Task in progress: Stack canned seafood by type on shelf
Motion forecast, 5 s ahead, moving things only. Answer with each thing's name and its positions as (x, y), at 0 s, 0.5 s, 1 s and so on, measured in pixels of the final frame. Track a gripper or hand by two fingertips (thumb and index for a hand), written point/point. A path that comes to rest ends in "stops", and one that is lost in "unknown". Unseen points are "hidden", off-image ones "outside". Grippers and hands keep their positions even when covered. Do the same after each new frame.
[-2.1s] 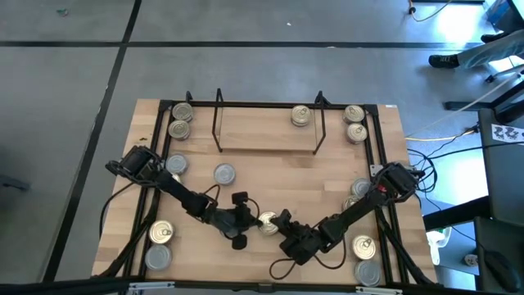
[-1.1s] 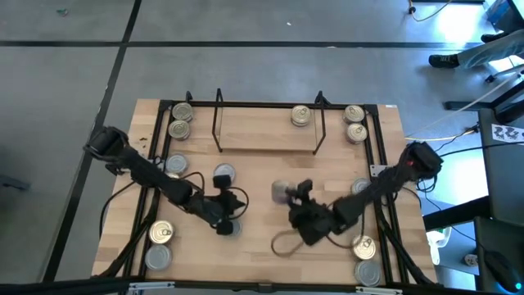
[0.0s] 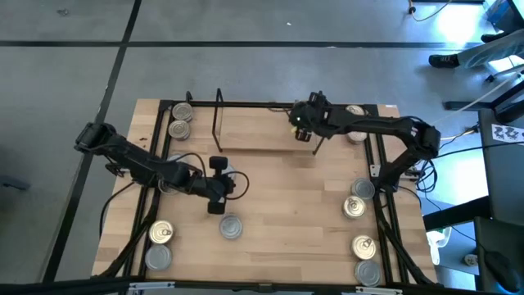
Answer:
plain grey can: (224, 174) (224, 174) (224, 174) (224, 174) (224, 174) (224, 174) (224, 174) hidden hidden (259, 189) (263, 193)
robot's left gripper: (235, 184)/(235, 185) (236, 180)/(236, 180) (236, 180)/(236, 180) (236, 180)/(236, 180) (236, 181)/(236, 181) (236, 180)/(236, 181) (235, 179)/(235, 180) (225, 175)/(226, 178) (244, 188)/(244, 190) (267, 200)/(267, 201) (255, 192)/(255, 194)
robot's right gripper: (301, 116)/(304, 107) (300, 114)/(303, 105) (301, 113)/(304, 104) (300, 116)/(304, 104) (302, 119)/(305, 106) (300, 123)/(302, 110) (278, 166)/(278, 152) (286, 195)/(287, 181) (290, 202)/(291, 188) (286, 203)/(286, 188) (280, 204)/(281, 189)

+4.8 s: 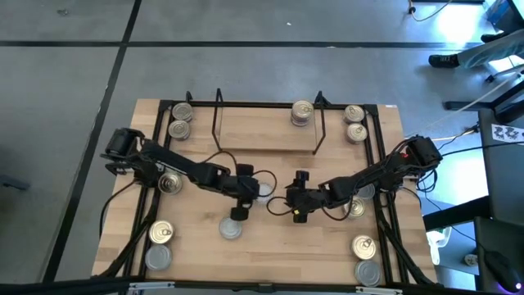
robot's right gripper: (283, 203)/(284, 189) (279, 204)/(279, 189) (278, 204)/(279, 189) (280, 203)/(281, 189) (280, 204)/(280, 189) (275, 209)/(274, 195) (276, 205)/(272, 193) (275, 205)/(271, 194) (272, 202)/(268, 192) stops

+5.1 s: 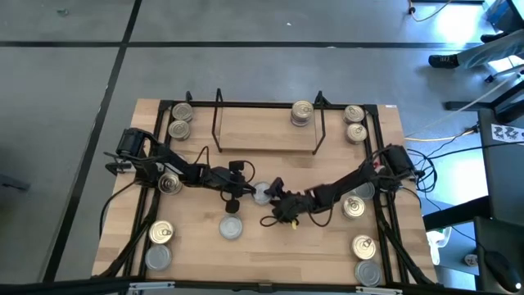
plain grey can: (262, 193) (262, 191) (262, 190) (264, 186) (265, 165) (258, 141) (250, 134) (243, 128) (237, 123) stops
robot's left gripper: (254, 191)/(253, 192) (254, 191)/(253, 192) (254, 190)/(254, 192) (252, 184)/(252, 185) (234, 181)/(234, 183) (225, 188)/(225, 189) stops
robot's right gripper: (272, 200)/(266, 191) (270, 195)/(264, 186) (268, 194)/(264, 188) (268, 189)/(267, 183) (270, 171)/(271, 164) (257, 145)/(258, 138) (246, 131)/(247, 124) (240, 127)/(242, 119) (238, 130)/(240, 117) (242, 132)/(246, 118) (245, 129)/(252, 118)

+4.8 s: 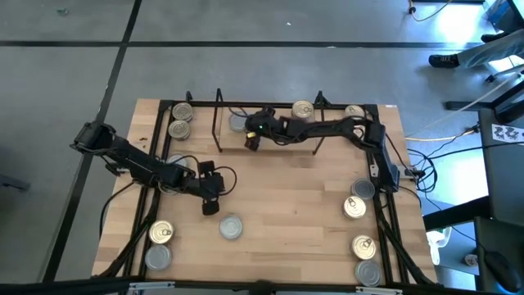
robot's left gripper: (224, 188)/(225, 190) (224, 188)/(225, 190) (228, 188)/(228, 190) (241, 165)/(241, 167) (248, 141)/(248, 142) (244, 126)/(244, 128) (239, 120)/(240, 122) (247, 152)/(247, 153) (229, 202)/(229, 204) (225, 226)/(224, 227) (223, 223)/(223, 225)
robot's right gripper: (245, 129)/(251, 118) (246, 130)/(253, 119) (248, 130)/(255, 119) (276, 139)/(281, 126) (292, 147)/(298, 134) (291, 149)/(297, 135) (292, 149)/(297, 135) (287, 156)/(292, 142) (277, 182)/(278, 167) (262, 206)/(261, 190) (253, 218)/(251, 203)

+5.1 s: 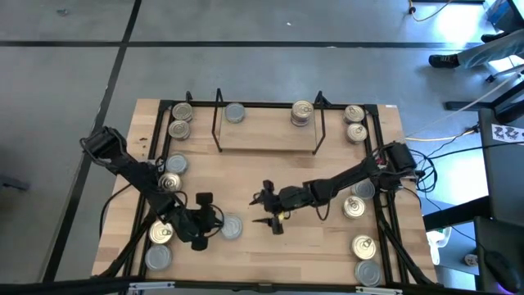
plain grey can: (231, 226) (229, 226) (229, 226) (229, 226) (229, 225) (229, 225) (229, 225) (236, 201) (240, 146) (239, 124) (237, 106)
robot's left gripper: (222, 224)/(222, 225) (220, 222)/(220, 224) (220, 222)/(220, 224) (220, 222)/(220, 223) (221, 221)/(220, 223) (221, 221)/(221, 223) (221, 221)/(221, 222) (219, 212)/(219, 214) (224, 201)/(224, 203) (225, 197)/(225, 199) (226, 192)/(227, 194)
robot's right gripper: (252, 223)/(249, 207) (242, 236)/(236, 223) (244, 235)/(236, 226) (241, 232)/(234, 224) (240, 227)/(233, 219) (237, 225)/(229, 216) (235, 223)/(231, 218) (242, 201)/(239, 195) (246, 145)/(246, 138) (247, 114)/(248, 107) (241, 111)/(242, 104)

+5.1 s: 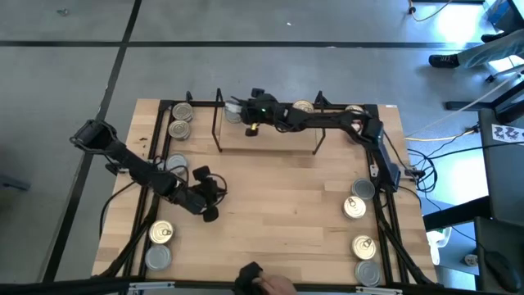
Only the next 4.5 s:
human hand: (254, 281)/(260, 273) (249, 274)/(257, 265) (250, 272)/(258, 261) (246, 278)/(254, 267) (251, 291)/(253, 277) outside outside outside outside outside
robot's left gripper: (226, 191)/(227, 193) (227, 190)/(227, 192) (227, 191)/(227, 192) (227, 191)/(227, 192) (227, 191)/(227, 192) (222, 190)/(223, 191) (208, 174)/(209, 175) (192, 160)/(193, 161) (183, 153)/(185, 154) (178, 151)/(179, 152)
robot's right gripper: (239, 110)/(240, 103) (238, 107)/(240, 100) (239, 107)/(241, 99) (236, 114)/(238, 102) (238, 117)/(239, 105) (240, 126)/(239, 113) (263, 160)/(262, 147) (284, 170)/(284, 157) stops

